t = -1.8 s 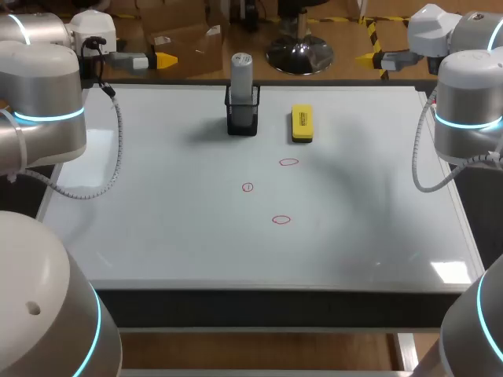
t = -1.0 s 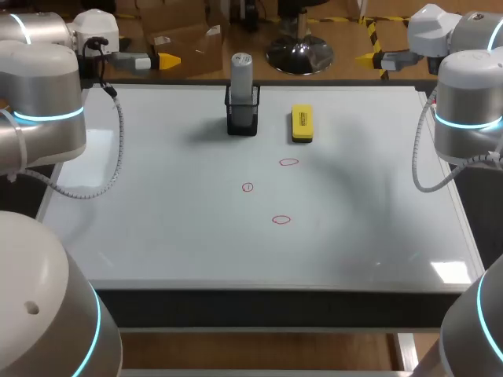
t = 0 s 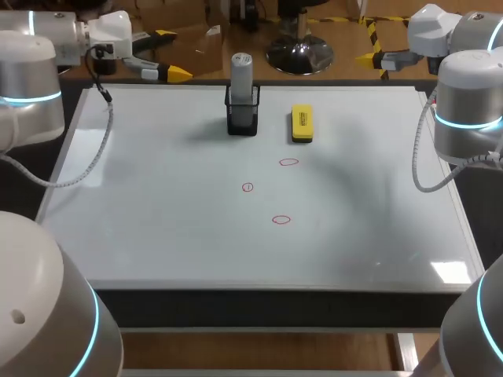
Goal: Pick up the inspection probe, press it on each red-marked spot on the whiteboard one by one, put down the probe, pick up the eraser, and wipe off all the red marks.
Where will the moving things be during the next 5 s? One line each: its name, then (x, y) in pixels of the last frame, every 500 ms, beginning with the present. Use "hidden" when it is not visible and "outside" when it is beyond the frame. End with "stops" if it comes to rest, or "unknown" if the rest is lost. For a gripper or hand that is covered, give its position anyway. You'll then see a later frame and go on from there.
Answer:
grey cylindrical probe: (242, 90) (242, 90) (242, 90) (242, 90) (242, 90) (242, 90) (242, 90) (242, 85) (243, 70) (235, 51) (214, 48)
robot's left gripper: (183, 53) (204, 58) (222, 65) (235, 69) (245, 73) (249, 73) (249, 73) (249, 68) (251, 51) (244, 28) (213, 26)

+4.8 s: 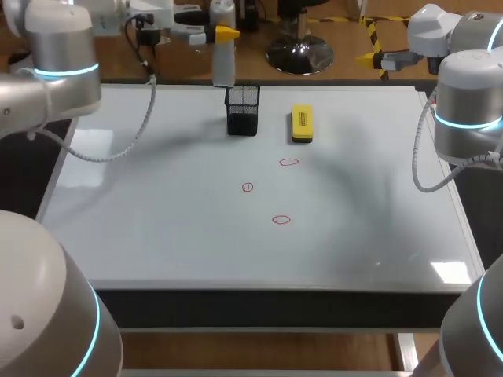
grey cylindrical probe: (223, 42) (199, 56) (175, 70) (161, 79) stops
robot's left gripper: (228, 22) (191, 37) (169, 54) (165, 59) stops
robot's right gripper: (381, 42) (381, 42) (381, 42) (381, 42) (375, 50) (361, 65) (357, 73) (359, 68) (349, 74) (334, 94) (315, 107)

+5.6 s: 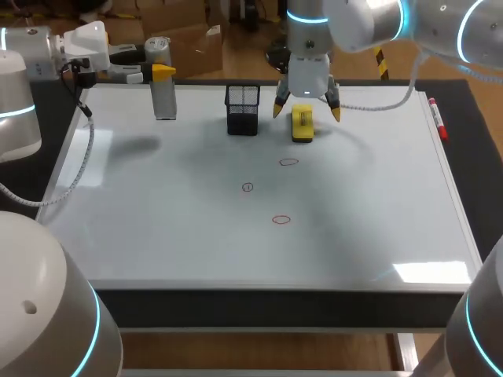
grey cylindrical probe: (161, 79) (161, 79) (161, 79) (161, 79) (163, 80) (167, 82) (170, 85) (182, 97) (200, 117) (218, 137) (232, 147)
yellow whiteboard eraser: (302, 123) (302, 123) (311, 120) (340, 117) (361, 119) (370, 124) (379, 129) stops
robot's left gripper: (165, 59) (165, 59) (165, 59) (165, 59) (165, 59) (165, 59) (166, 59) (191, 75) (206, 95) (226, 119) (241, 129)
robot's right gripper: (308, 119) (306, 121) (309, 117) (344, 110) (379, 123) (387, 129) stops

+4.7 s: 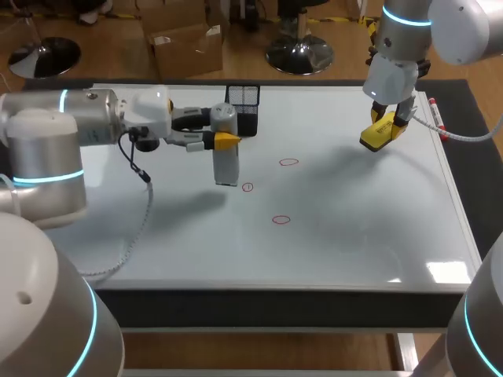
grey cylindrical probe: (225, 145) (236, 148) (244, 151) (246, 152) (247, 152) (247, 150) (234, 148) (204, 155) (169, 172) (140, 187) (131, 191)
robot's left gripper: (232, 125) (245, 130) (251, 133) (253, 133) (255, 134) (255, 133) (243, 128) (209, 135) (172, 149) (140, 166) (131, 170)

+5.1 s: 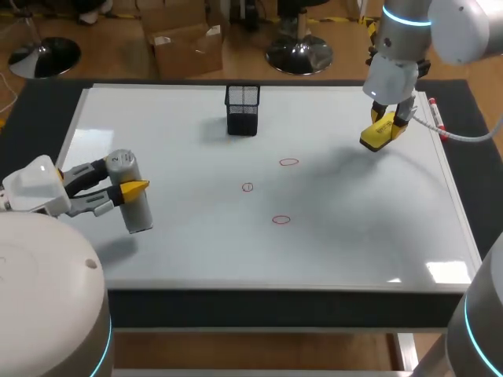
yellow whiteboard eraser: (382, 131) (351, 135) (308, 146) (278, 163) (248, 180) (235, 185) (237, 185) (244, 184) (261, 183) (288, 169) (315, 156)
robot's right gripper: (387, 129) (356, 129) (307, 140) (266, 163) (248, 175) (236, 180) (239, 181) (247, 181) (263, 179) (277, 165) (316, 150)

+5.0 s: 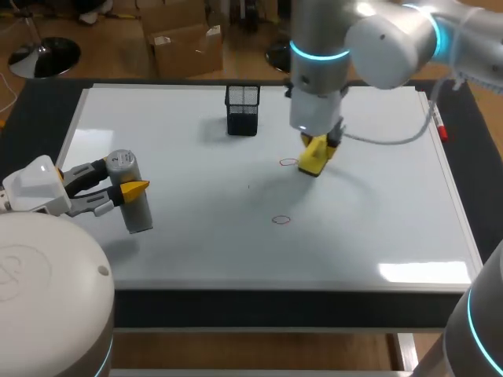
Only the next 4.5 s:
grey cylindrical probe: (130, 192) (130, 192) (130, 192) (130, 192) (144, 181) (161, 168) (211, 144) (254, 132) (283, 123) (288, 125)
yellow whiteboard eraser: (317, 155) (359, 160) (387, 170) (393, 174) stops
robot's left gripper: (132, 170) (132, 170) (132, 170) (132, 170) (133, 169) (163, 148) (215, 124) (261, 112) (290, 104) (296, 107)
robot's right gripper: (319, 150) (363, 156) (394, 168) (399, 172) stops

